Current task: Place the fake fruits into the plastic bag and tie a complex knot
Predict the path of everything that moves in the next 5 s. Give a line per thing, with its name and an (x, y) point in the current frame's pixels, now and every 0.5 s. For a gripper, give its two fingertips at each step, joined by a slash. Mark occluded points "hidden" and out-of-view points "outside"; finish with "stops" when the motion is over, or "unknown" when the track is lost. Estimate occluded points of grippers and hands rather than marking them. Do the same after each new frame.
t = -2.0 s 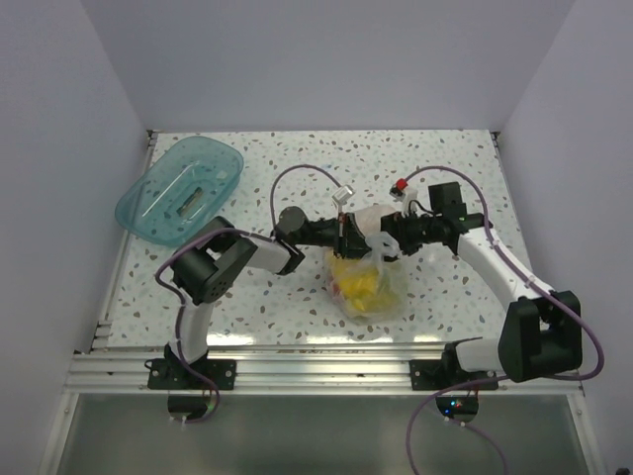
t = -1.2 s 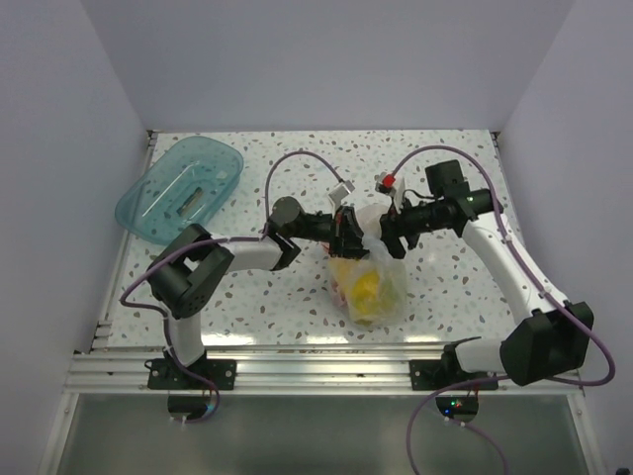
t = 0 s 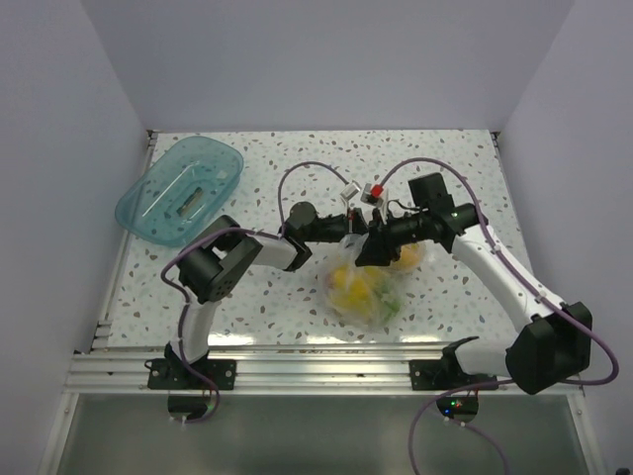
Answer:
robot's right gripper: (355, 263)/(356, 257) (368, 263)/(373, 250) (398, 261)/(398, 261) (402, 248)/(402, 248) (391, 244)/(394, 242) (387, 253)/(394, 246) (385, 257)/(391, 250) (376, 267)/(380, 260) (394, 261)/(396, 258) (398, 256)/(403, 252) (382, 258)/(395, 245)

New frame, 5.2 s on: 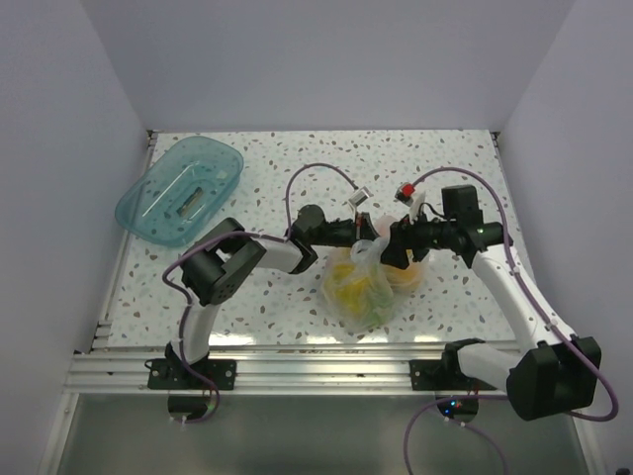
clear plastic bag of fake fruits: (373, 274) (373, 275) (373, 275) (378, 281) (382, 283) (376, 270) (371, 260) (374, 262) (377, 264) stops
robot's left gripper: (398, 257)/(398, 257) (402, 257)/(402, 257) (404, 257)/(404, 257) (406, 263)/(405, 267) (405, 264)/(405, 264) (399, 254)/(399, 254) (397, 235)/(397, 235) (397, 238)/(397, 238) (397, 242)/(397, 242) (396, 241)/(396, 241) (349, 209)/(351, 215)
robot's right gripper: (378, 259)/(390, 246) (369, 255)/(382, 245) (370, 256)/(381, 246) (383, 267)/(393, 253) (391, 271)/(400, 255) (373, 254)/(382, 243) (368, 237)/(378, 225) (377, 255)/(393, 237) (389, 252)/(397, 243) (396, 247)/(396, 247) (397, 247)/(397, 247)

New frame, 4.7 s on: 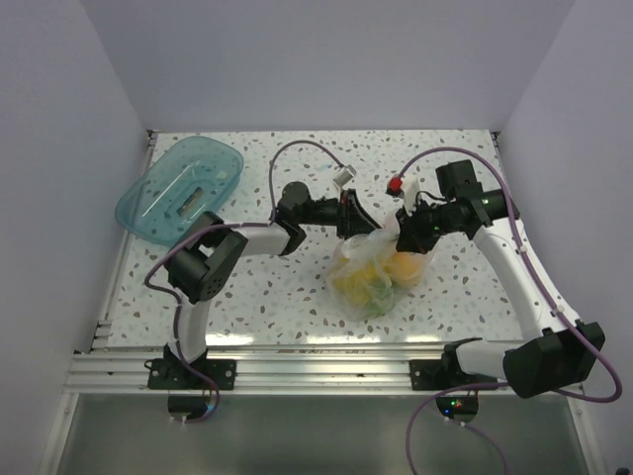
clear plastic bag of fake fruits: (379, 268) (379, 269) (379, 269) (379, 269) (373, 264) (366, 257) (358, 248) (356, 250) (327, 235) stops
robot's left gripper: (384, 231)/(384, 235) (333, 211)/(335, 220) (337, 235)/(338, 247) (348, 245)/(349, 253) (340, 236)/(340, 236) (314, 216)/(314, 216) (300, 217)/(300, 217) (294, 224)/(294, 224) (255, 218)/(255, 218) (262, 220)/(262, 220) (270, 221)/(270, 222)
robot's right gripper: (397, 247)/(398, 247) (394, 246)/(394, 246) (392, 244)/(392, 244) (391, 245)/(391, 245) (388, 252)/(388, 252) (406, 231)/(406, 231) (418, 240)/(418, 240) (424, 243)/(424, 243) (454, 245)/(454, 245) (423, 240)/(443, 223) (381, 231)/(392, 206)

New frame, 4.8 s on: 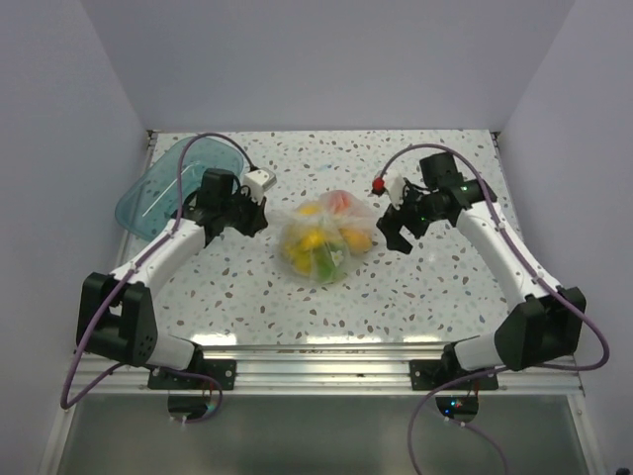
clear plastic bag of fake fruits: (325, 236) (328, 236) (330, 235) (331, 235) (331, 231) (333, 227) (347, 208) (350, 209) (346, 219) stops
robot's left gripper: (267, 223)/(267, 223) (270, 221)/(270, 222) (272, 221)/(272, 221) (272, 223)/(272, 223) (272, 220)/(273, 220) (269, 212)/(269, 212) (281, 216)/(281, 217) (287, 183)/(287, 183) (282, 199)/(286, 203) (256, 165)/(281, 185) (225, 219)/(254, 237)
robot's right gripper: (390, 246)/(404, 218) (384, 217)/(387, 211) (383, 215)/(385, 213) (380, 222)/(386, 214) (384, 215)/(384, 215) (394, 205)/(394, 205) (409, 202)/(409, 202) (425, 173)/(425, 173) (408, 206)/(412, 202) (403, 201)/(433, 180) (400, 258)/(429, 246)

